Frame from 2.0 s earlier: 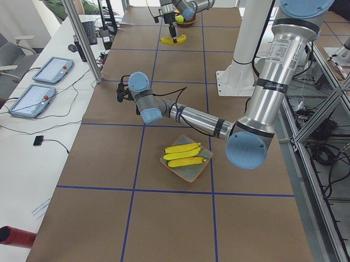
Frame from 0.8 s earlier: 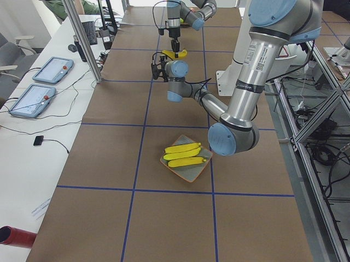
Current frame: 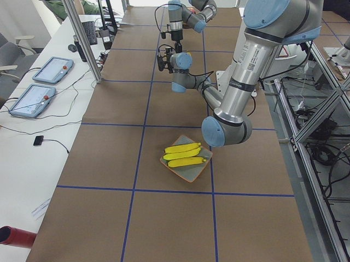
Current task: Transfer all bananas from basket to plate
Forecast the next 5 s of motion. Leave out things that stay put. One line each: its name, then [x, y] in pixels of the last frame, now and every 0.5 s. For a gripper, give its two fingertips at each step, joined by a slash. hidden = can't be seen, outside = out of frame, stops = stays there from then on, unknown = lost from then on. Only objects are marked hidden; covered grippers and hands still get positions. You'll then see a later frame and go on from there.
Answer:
yellow banana: [178, 57] [180, 57] [181, 57] [181, 57] [182, 57] [182, 57] [183, 57] [184, 58] [185, 58] [182, 61] [177, 67]
robot's left gripper: [168, 67]/[166, 53] [172, 68]/[170, 54] [176, 68]/[174, 54] [177, 66]/[175, 54] [176, 65]/[175, 54] [176, 64]/[175, 55] [176, 63]/[175, 56] [179, 63]/[178, 56] [179, 64]/[178, 56] [176, 65]/[175, 58] [171, 69]/[170, 62]
robot's right gripper: [180, 61]/[178, 59] [182, 61]/[181, 60] [183, 61]/[181, 60] [183, 61]/[182, 60] [184, 62]/[182, 61] [184, 62]/[183, 61] [184, 62]/[183, 61] [185, 62]/[183, 61] [185, 60]/[183, 58] [188, 52]/[186, 51] [186, 41]/[185, 41]

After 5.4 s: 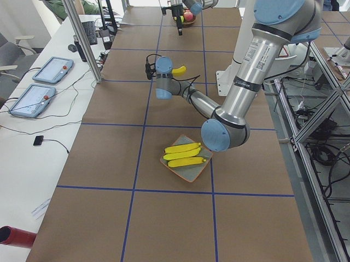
yellow banana: [173, 71] [171, 92] [170, 112] [176, 127] [181, 140] [185, 147] [187, 149] [191, 150] [195, 152] [194, 153] [192, 153]
robot's left gripper: [165, 77]/[164, 69] [160, 96]/[159, 88] [159, 118]/[158, 109] [167, 138]/[166, 129] [172, 149]/[170, 140] [176, 155]/[175, 145] [177, 156]/[175, 146] [179, 156]/[178, 147] [185, 158]/[184, 149] [185, 158]/[184, 150] [183, 159]/[182, 150]
robot's right gripper: [181, 35]/[180, 35] [177, 35]/[178, 34] [176, 36]/[177, 35] [176, 37]/[177, 36] [175, 38]/[176, 37] [175, 39]/[176, 38] stops

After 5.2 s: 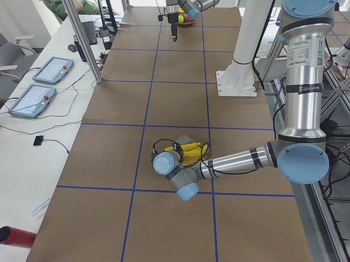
robot's left gripper: [182, 159]/[181, 151] [182, 160]/[181, 151] [181, 160]/[180, 151] [180, 160]/[179, 148] [172, 157]/[171, 140] [152, 151]/[150, 133] [124, 156]/[123, 136] [115, 174]/[119, 155] [120, 187]/[127, 169] [130, 178]/[138, 160] [140, 183]/[147, 165]
robot's right gripper: [175, 41]/[176, 40] [175, 42]/[176, 40] [175, 42]/[176, 40] [175, 42]/[176, 40] [176, 42]/[177, 40] [171, 40]/[172, 37] [164, 37]/[166, 32] [163, 27]/[163, 21] [165, 19]/[164, 13] [168, 9]/[168, 5] [172, 7]/[172, 2]

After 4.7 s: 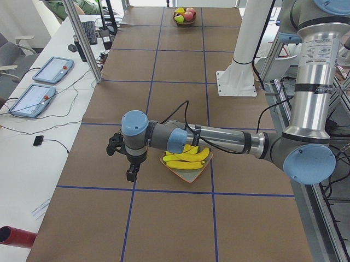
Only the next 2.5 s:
robot's left gripper: [135, 179]/[142, 161] [142, 185]/[149, 166] [144, 190]/[150, 171] stops

